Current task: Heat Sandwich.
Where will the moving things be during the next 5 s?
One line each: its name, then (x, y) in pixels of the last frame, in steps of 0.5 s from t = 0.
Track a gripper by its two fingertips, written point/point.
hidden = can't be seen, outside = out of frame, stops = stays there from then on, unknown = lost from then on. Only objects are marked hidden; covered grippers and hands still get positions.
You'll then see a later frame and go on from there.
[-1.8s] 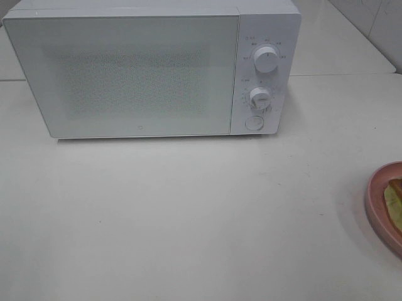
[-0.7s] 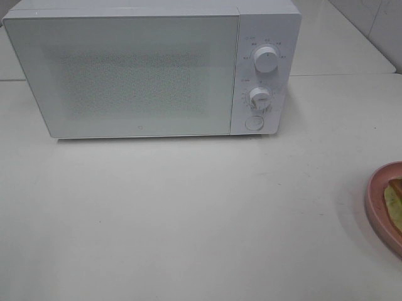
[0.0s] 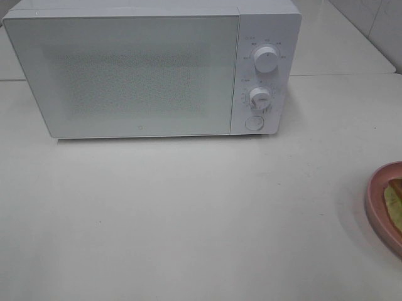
black robot gripper: outside outside outside (377, 103)/(383, 103) (334, 99)/(340, 99) (294, 103)/(301, 103) (272, 118)/(278, 118) (267, 130)/(272, 129) (276, 130)/(278, 127) (285, 130)/(284, 126) (287, 134)/(287, 129)

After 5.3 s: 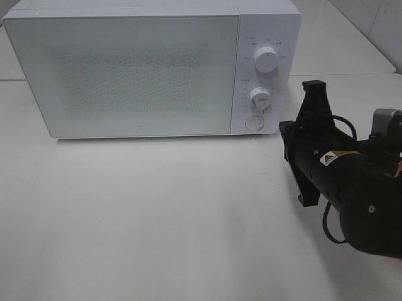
white microwave door: (131, 77) (131, 77) (131, 77) (131, 77) (131, 77) (131, 77) (131, 77) (131, 77) (119, 101) (82, 134) (62, 148)
black robot gripper: (286, 135)/(286, 130) (275, 160)/(275, 155) (260, 148)/(260, 144) (257, 134)/(257, 130) (255, 129)/(255, 125) (255, 127)/(255, 123) (254, 125)/(254, 121) stops

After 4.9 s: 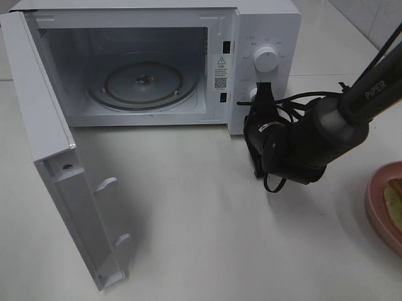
black robot gripper: (252, 125)/(252, 121) (257, 121)/(257, 117) (255, 129)/(255, 126) (247, 155)/(250, 155) (267, 188)/(274, 187) (314, 196)/(323, 194) (342, 206)/(367, 192) (354, 223)/(384, 204) (352, 230)/(384, 210) (355, 234)/(384, 214) (359, 235)/(385, 216)

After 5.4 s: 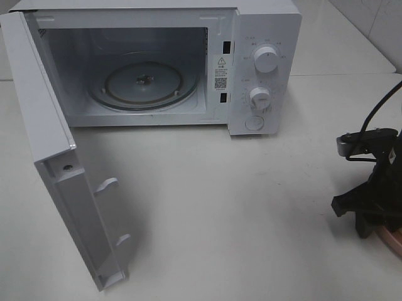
pink plate: (401, 212) (401, 209) (401, 206) (401, 201) (401, 194) (401, 185) (395, 181) (375, 183) (345, 186) (314, 184) (282, 180)
sandwich: hidden hidden hidden hidden hidden hidden (394, 167) (376, 168) (345, 171) (311, 171) (278, 167)
black robot gripper: (363, 236)/(386, 217) (377, 233)/(384, 223) (384, 237)/(390, 228) (385, 236)/(391, 226) (386, 232)/(392, 223) (386, 228)/(393, 217) (379, 225)/(384, 214) (369, 223)/(373, 211) (352, 221)/(355, 207) (332, 215)/(333, 201) (311, 207)/(311, 193)

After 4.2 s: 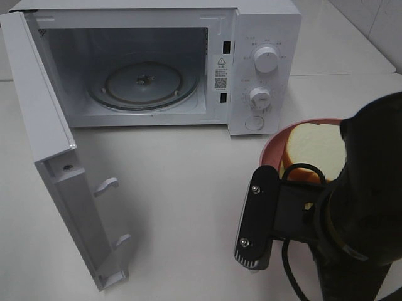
pink plate: (333, 187) (301, 183) (269, 178) (242, 173) (234, 162) (225, 162) (224, 160) (207, 148) (181, 138) (158, 124) (142, 113)
sandwich: (332, 172) (298, 169) (264, 166) (237, 162) (226, 152) (217, 152) (218, 151) (203, 138) (178, 129) (156, 116) (140, 105)
black robot gripper: (344, 219)/(347, 206) (323, 212)/(325, 198) (303, 204)/(302, 190) (284, 196)/(283, 183) (277, 182)/(276, 169) (272, 176)/(271, 164) (272, 170)/(272, 158) (255, 156)/(255, 144) (227, 145)/(227, 134) (201, 130)/(201, 120) (182, 119)/(182, 110)

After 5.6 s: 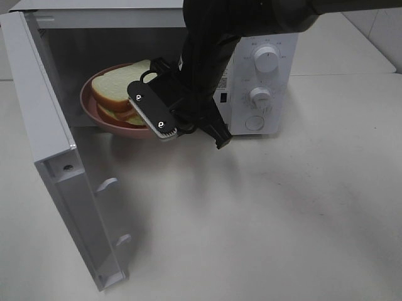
pink plate: (133, 100) (130, 90) (127, 86) (129, 86) (138, 84) stops
sandwich: (131, 92) (128, 83) (125, 79) (126, 78) (135, 77) (137, 77) stops
black robot gripper: (169, 105)/(169, 97) (162, 97)/(162, 89) (157, 94)/(157, 86) (156, 94)/(156, 87) (159, 96)/(159, 87) (160, 105)/(160, 83) (162, 114)/(162, 80) (177, 125)/(178, 80) (194, 136)/(196, 83) (216, 150)/(221, 99) (232, 157)/(250, 112)

